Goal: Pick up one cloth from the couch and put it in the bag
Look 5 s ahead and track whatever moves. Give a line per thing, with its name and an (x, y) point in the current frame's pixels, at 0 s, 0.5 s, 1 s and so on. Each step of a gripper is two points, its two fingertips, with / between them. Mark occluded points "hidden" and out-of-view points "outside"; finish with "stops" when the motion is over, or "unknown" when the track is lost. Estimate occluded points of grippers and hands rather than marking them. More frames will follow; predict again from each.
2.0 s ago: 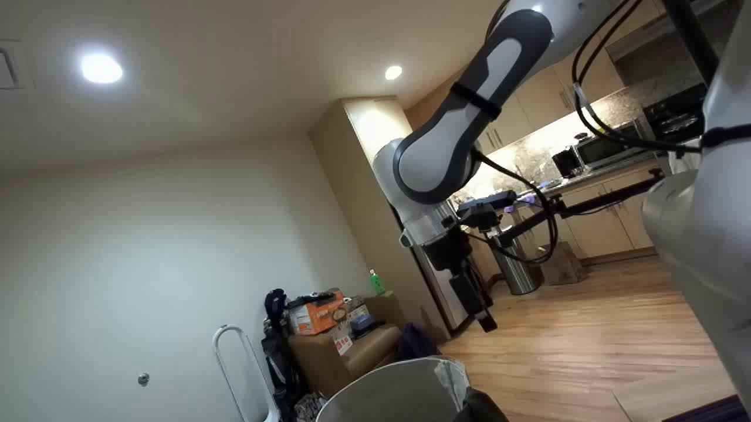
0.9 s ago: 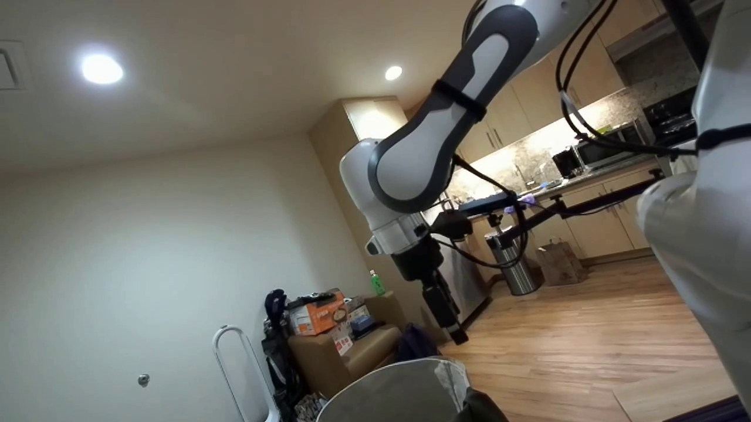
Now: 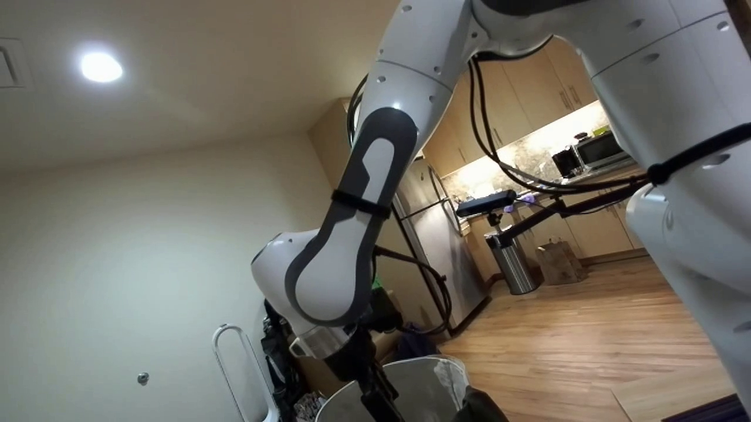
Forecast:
gripper: (395, 399)/outside (373, 409)/outside outside outside outside outside outside outside outside outside outside

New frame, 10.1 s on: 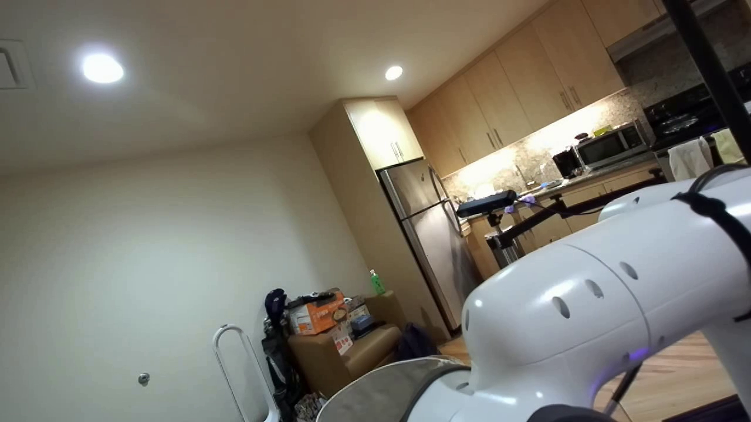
gripper: outside outside outside outside outside outside outside outside outside (246, 359)/(244, 363) (240, 358)/(237, 362)

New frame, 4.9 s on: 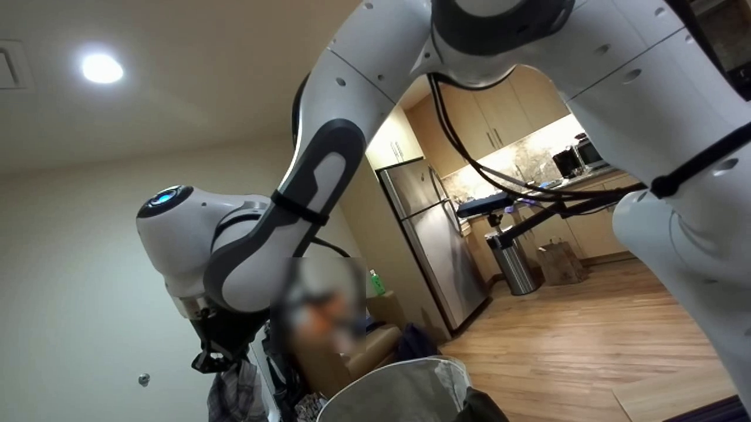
plaid cloth: (237, 396) (252, 349) (265, 341) (309, 324) (383, 324) (417, 357) (412, 374) (444, 401) stops
gripper: (245, 364)/(242, 367) (238, 262)/(234, 264) (244, 234)/(240, 236) (275, 164)/(272, 165) (342, 163)/(340, 163) (350, 258)/(348, 259) (353, 300)/(350, 303) (353, 302)/(349, 305) (389, 330)/(377, 344) (430, 337)/(416, 379) (431, 347)/(415, 398)

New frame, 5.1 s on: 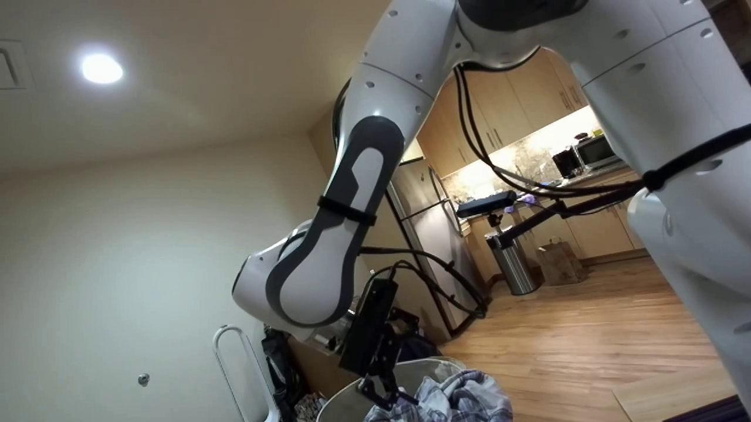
gripper: (430, 346)/(415, 398) (429, 386)/outside (422, 403)/outside (421, 405)/outside (419, 402)/(423, 412) (410, 347)/(410, 350) (415, 408)/(415, 416) (415, 409)/outside (407, 386)/outside (401, 393)/outside outside

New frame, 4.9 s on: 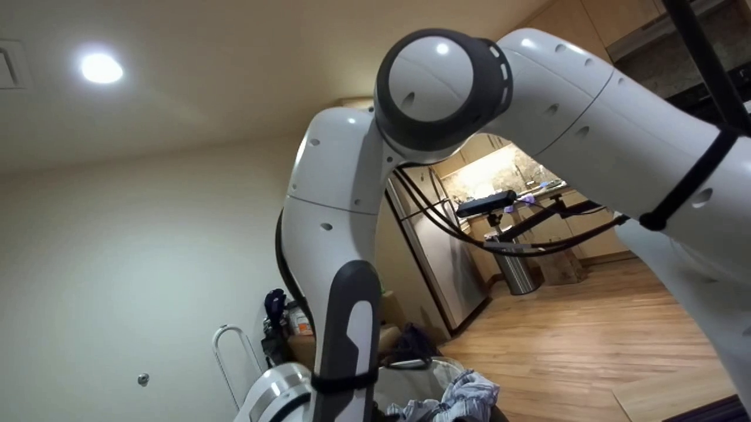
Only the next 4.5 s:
plaid cloth: (448, 403) (448, 403) (448, 403) (448, 403) (448, 403) hidden hidden (447, 399) (441, 400) (423, 392)
gripper: (397, 415)/outside outside outside outside outside outside outside outside outside (381, 365)/(382, 368)

